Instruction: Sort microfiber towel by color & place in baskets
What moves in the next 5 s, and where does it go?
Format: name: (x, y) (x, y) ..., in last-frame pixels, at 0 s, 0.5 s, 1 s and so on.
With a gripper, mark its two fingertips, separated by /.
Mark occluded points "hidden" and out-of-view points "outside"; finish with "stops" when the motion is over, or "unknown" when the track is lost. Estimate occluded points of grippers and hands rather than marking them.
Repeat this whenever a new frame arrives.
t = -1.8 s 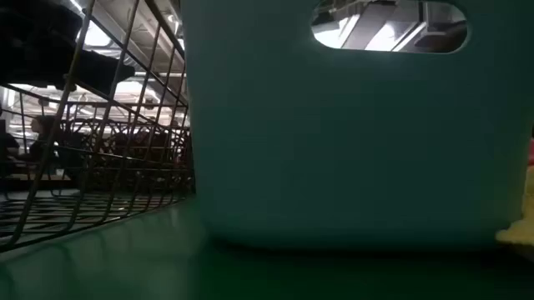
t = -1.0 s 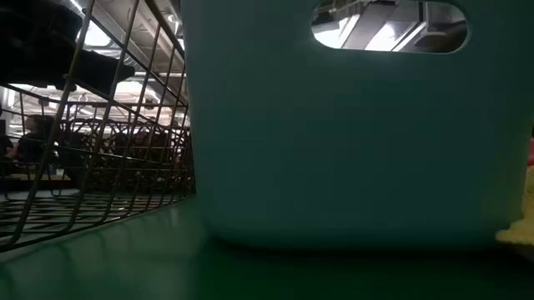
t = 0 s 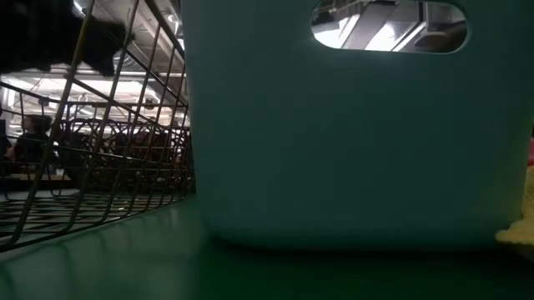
blue microfiber towel: hidden hidden hidden hidden hidden hidden hidden hidden hidden (430, 38) (399, 33)
left gripper: (134, 37)/(112, 75) (143, 2)/(119, 49) outside outside (386, 49)/(360, 66) (395, 76)/(364, 85) (406, 97)/(375, 100) (419, 102)/(396, 102) (428, 68)/(416, 71) (419, 18)/(414, 23) (392, 9)/(387, 13)

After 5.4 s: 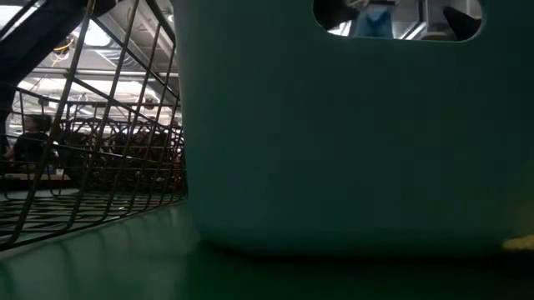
red microfiber towel: hidden hidden hidden hidden hidden hidden hidden hidden hidden (463, 50) (418, 31)
left gripper: (371, 2)/(365, 5) (309, 29)/(300, 33) (318, 39)/(297, 40) (361, 45)/(330, 52) (392, 59)/(360, 66) (419, 76)/(388, 82) (445, 92)/(416, 97) (469, 100)/(449, 104) (492, 104)/(484, 108) (459, 45)/(452, 48) outside

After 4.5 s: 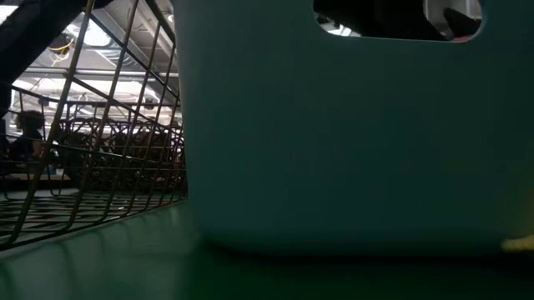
red microfiber towel: (463, 50) (418, 31) (355, 20) (310, 17) hidden hidden hidden hidden hidden hidden hidden
right gripper: (446, 8)/(445, 13) (448, 3)/(445, 7) (448, 1)/(446, 5) (447, 2)/(446, 6) (447, 2)/(446, 6) (445, 4)/(443, 8) (443, 6)/(441, 10) (437, 3)/(438, 8) (416, 16)/(434, 35) (434, 37)/(437, 49) (452, 58)/(440, 63)

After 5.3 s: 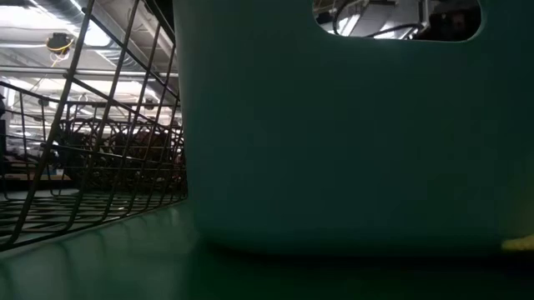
right gripper: (463, 71)/(442, 71) outside outside outside (286, 56)/(278, 52) (279, 63)/(271, 59) (279, 69)/(271, 65) (279, 79)/(268, 75) (282, 88)/(262, 82) (284, 92)/(259, 83) (299, 85)/(272, 77)

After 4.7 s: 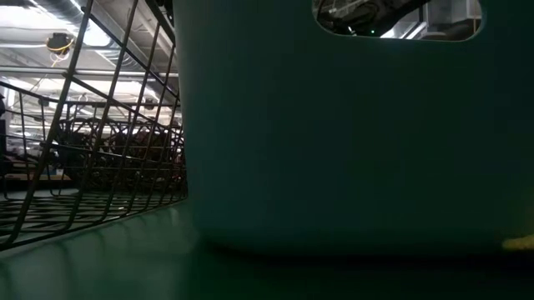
blue microfiber towel: hidden hidden hidden hidden hidden hidden hidden hidden hidden (365, 23) (377, 25)
right gripper: (284, 92)/(259, 83) (310, 81)/(281, 73) (336, 71)/(304, 62) (363, 52)/(331, 52) (392, 28)/(362, 41) (408, 17)/(381, 36) (411, 41)/(381, 51) (409, 60)/(376, 57) (389, 33)/(367, 33) (369, 7)/(359, 8) (385, 7)/(377, 7)

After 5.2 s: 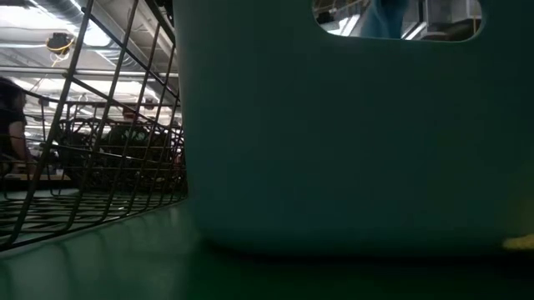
right gripper: (392, 7)/(384, 7) (374, 50)/(365, 50) (373, 79)/(363, 79) (388, 92)/(378, 92) (385, 100)/(375, 100) (374, 106)/(359, 104) (372, 106)/(347, 102) (376, 96)/(349, 92) (380, 88)/(350, 83) stops

